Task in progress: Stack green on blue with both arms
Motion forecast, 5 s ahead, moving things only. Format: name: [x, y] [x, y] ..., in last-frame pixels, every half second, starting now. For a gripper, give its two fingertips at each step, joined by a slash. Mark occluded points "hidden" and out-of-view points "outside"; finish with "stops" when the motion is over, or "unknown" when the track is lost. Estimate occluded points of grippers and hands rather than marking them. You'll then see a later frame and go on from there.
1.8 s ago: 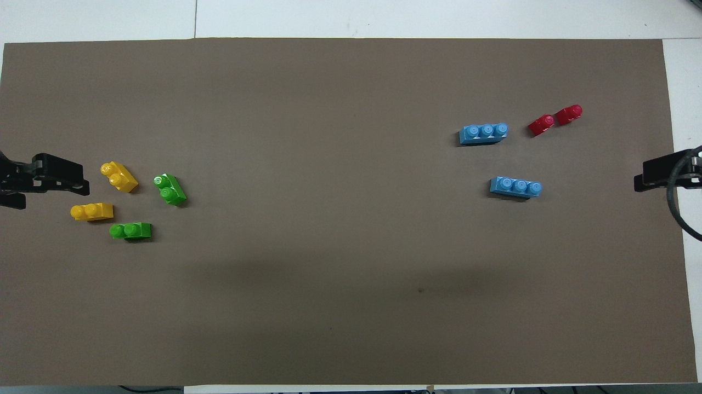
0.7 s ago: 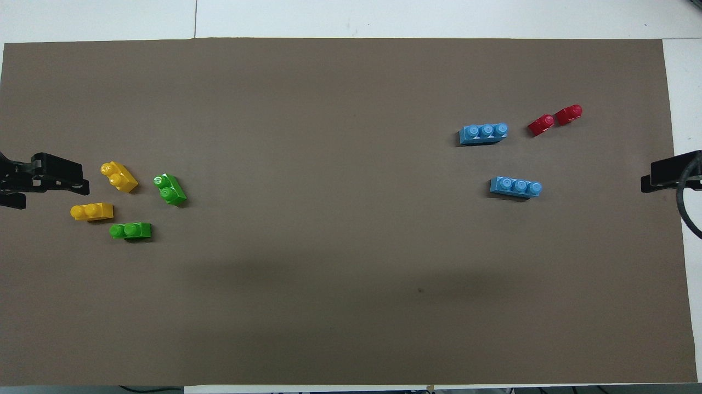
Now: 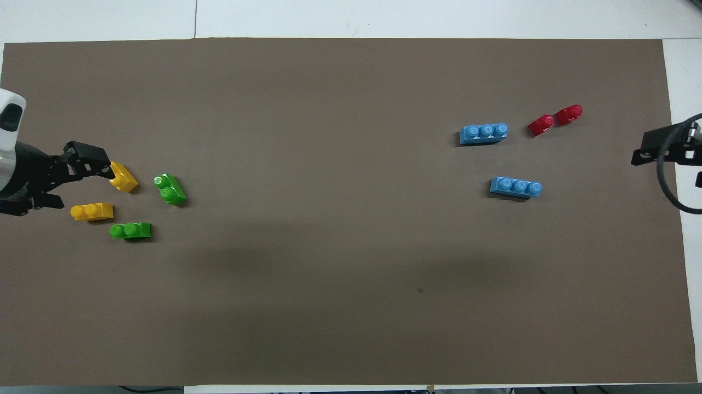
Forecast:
green toy brick: [170, 189] [170, 189] [170, 189] [170, 189] [170, 189] [172, 191] [171, 186] [178, 161] [195, 144] [220, 147] [219, 150]
robot's left gripper: [108, 172]/[61, 201] [144, 165]/[115, 200] [161, 153]/[138, 186] [176, 163]/[151, 194] [177, 169]/[151, 197] [174, 177]/[162, 189] [172, 174]/[163, 184] [163, 143]/[156, 157] [195, 132]/[194, 150] [215, 137]/[215, 154] [212, 143]/[214, 161]
robot's right gripper: [697, 178]/[637, 157] [612, 168]/[578, 133] [557, 150]/[542, 109] [538, 135]/[527, 97] [526, 130]/[517, 92] [510, 137]/[503, 101] [503, 145]/[495, 110] [501, 148]/[493, 114] [498, 147]/[491, 113] [499, 142]/[493, 108] [499, 141]/[493, 107]

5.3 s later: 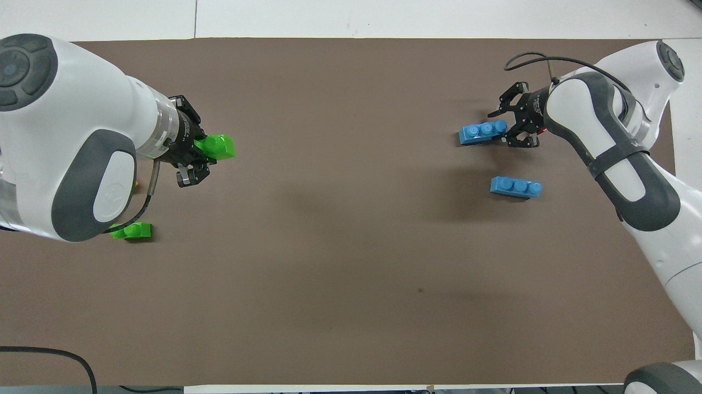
green toy brick: [215, 147] [222, 142] [237, 140] [256, 140] [276, 142] [309, 163] [325, 176] [334, 182] [336, 182] hidden hidden
blue toy brick: [483, 132] [478, 130] [446, 128] [375, 140] [343, 168] [344, 183] [347, 183] [348, 181] [348, 181] [348, 181] hidden
robot's left gripper: [206, 141]/[210, 159] [211, 137]/[215, 154] [226, 134]/[230, 151] [244, 136]/[247, 153] [264, 136]/[267, 153] [307, 153]/[307, 170] [320, 169]/[319, 185] [331, 172]/[330, 187] stops
robot's right gripper: [495, 138]/[491, 116] [493, 135]/[489, 122] [461, 129]/[458, 114] [378, 143]/[379, 127] [350, 175]/[350, 161] [357, 189]/[356, 175] stops

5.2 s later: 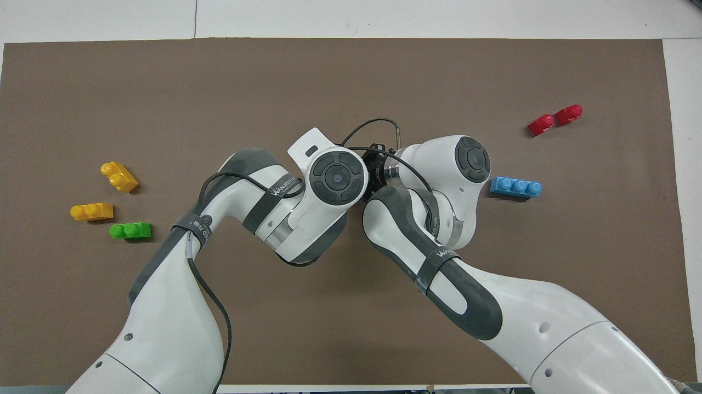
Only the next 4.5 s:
robot's left gripper: [334, 170]/[333, 184] [331, 154]/[328, 193] [300, 145]/[295, 190] [228, 125]/[212, 170] [149, 125]/[112, 160] [100, 159]/[43, 173] [86, 191]/[25, 199] [87, 195]/[27, 203] [87, 192]/[28, 201] [80, 183]/[19, 192]
robot's right gripper: [357, 186]/[357, 173] [360, 193]/[360, 169] [364, 195]/[364, 157] [415, 174]/[410, 134] [499, 160]/[475, 126] [564, 149]/[524, 128] [613, 163]/[558, 156] [640, 176]/[582, 174] [653, 180]/[592, 178] [653, 180]/[592, 179]

